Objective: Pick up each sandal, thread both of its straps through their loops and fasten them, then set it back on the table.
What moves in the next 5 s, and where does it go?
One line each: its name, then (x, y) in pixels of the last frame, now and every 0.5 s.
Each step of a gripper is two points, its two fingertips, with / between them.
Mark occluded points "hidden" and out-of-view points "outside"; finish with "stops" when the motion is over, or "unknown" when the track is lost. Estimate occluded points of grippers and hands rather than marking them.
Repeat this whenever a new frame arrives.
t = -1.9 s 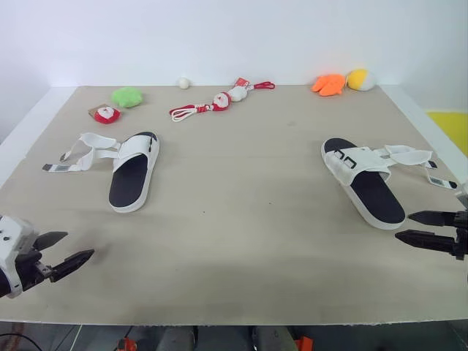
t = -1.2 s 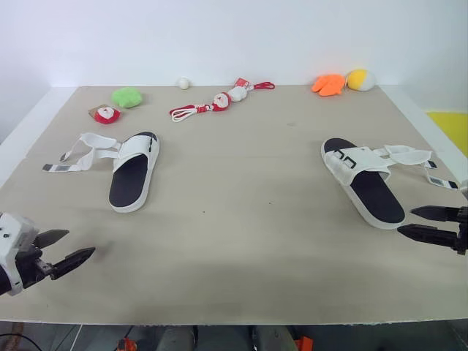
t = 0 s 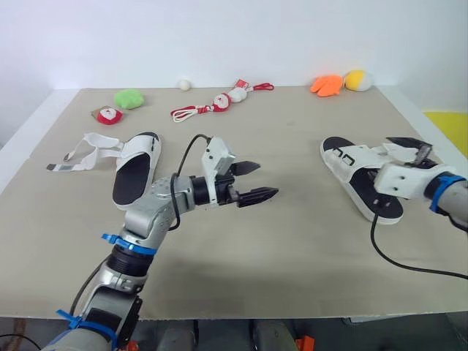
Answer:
white and black sandal: (368, 178) (368, 178) (368, 176) (355, 177) (292, 186) (254, 195) (242, 201) (241, 201) (238, 200) (235, 201) (232, 201)
left gripper: (261, 166)/(279, 190) (264, 166)/(282, 190) (252, 167)/(272, 190) (241, 165)/(260, 188) (199, 163)/(215, 187) (178, 168)/(192, 192) (175, 176)/(189, 200) (174, 179)/(188, 204) (174, 177)/(187, 204) (180, 187)/(187, 207) (188, 200)/(188, 211)
right gripper: (386, 138)/(367, 173) (379, 142)/(362, 173) (359, 148)/(358, 167) (347, 158)/(347, 167) (281, 175)/(284, 182) (242, 190)/(246, 196) (232, 199)/(236, 204) (229, 182)/(240, 201) (266, 151)/(268, 183) (273, 136)/(271, 168) (269, 126)/(266, 155)

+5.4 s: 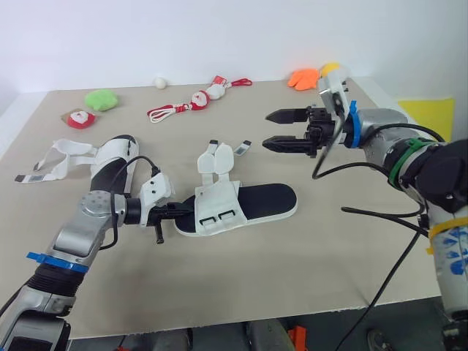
right gripper: (265, 118)/(262, 144) (247, 133)/(257, 147) (228, 144)/(239, 163) (225, 141)/(233, 156) (228, 138)/(231, 143) (197, 141)/(198, 144) (205, 167)/(213, 181) (214, 196)/(226, 214) (225, 236)/(233, 224) (210, 246)/(219, 227) (207, 229)/(209, 230)

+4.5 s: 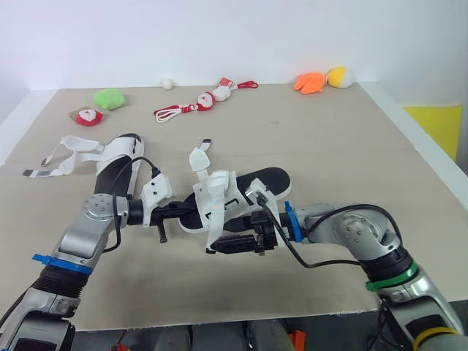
right gripper: (210, 246)/(219, 227) (207, 229)/(209, 230) (211, 164)/(212, 166) (214, 173)/(216, 175) (216, 177)/(218, 178) (217, 179)/(220, 180) (219, 181)/(221, 183) (223, 188)/(225, 182) (227, 194)/(229, 182) (231, 205)/(233, 195) (235, 216)/(237, 210)

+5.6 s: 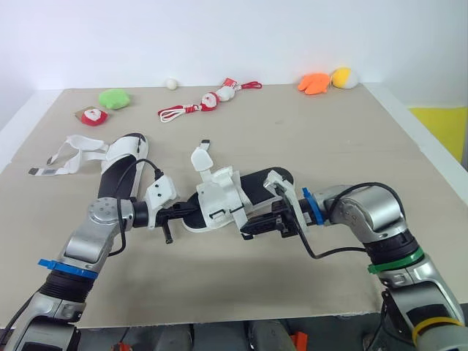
right gripper: (240, 230)/(242, 229) (253, 258)/(256, 256) (258, 272)/(260, 266) (280, 276)/(273, 250) (283, 263)/(269, 238) (263, 263)/(251, 247) (256, 271)/(251, 264) (262, 265)/(255, 257) (261, 263)/(252, 253) (254, 266)/(249, 261) (245, 261)/(243, 259)

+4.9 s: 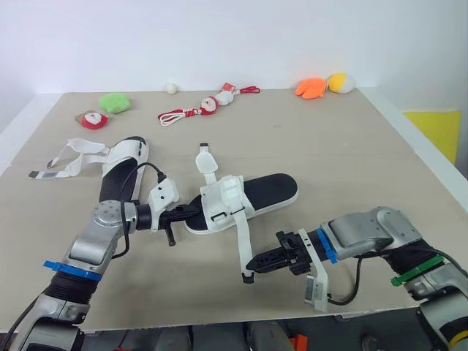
right gripper: (248, 269)/(246, 267) (235, 226)/(234, 226) (222, 184)/(223, 185) (217, 156)/(218, 158) (218, 157)/(220, 159) (221, 163)/(222, 165) (222, 167)/(224, 169) (224, 167)/(227, 170) (203, 150)/(219, 162) (201, 155)/(208, 160) (195, 161)/(198, 163)

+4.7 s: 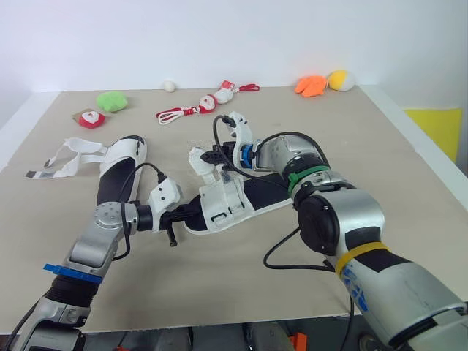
right gripper: (200, 156)/(204, 159) (192, 165)/(194, 166) (197, 159)/(200, 149) (189, 158)/(195, 155) (182, 157)/(189, 160) (179, 181)/(184, 185) (182, 193)/(185, 195) (173, 181)/(176, 182) (170, 168)/(173, 170) (191, 199)/(194, 202) (208, 224)/(211, 227)

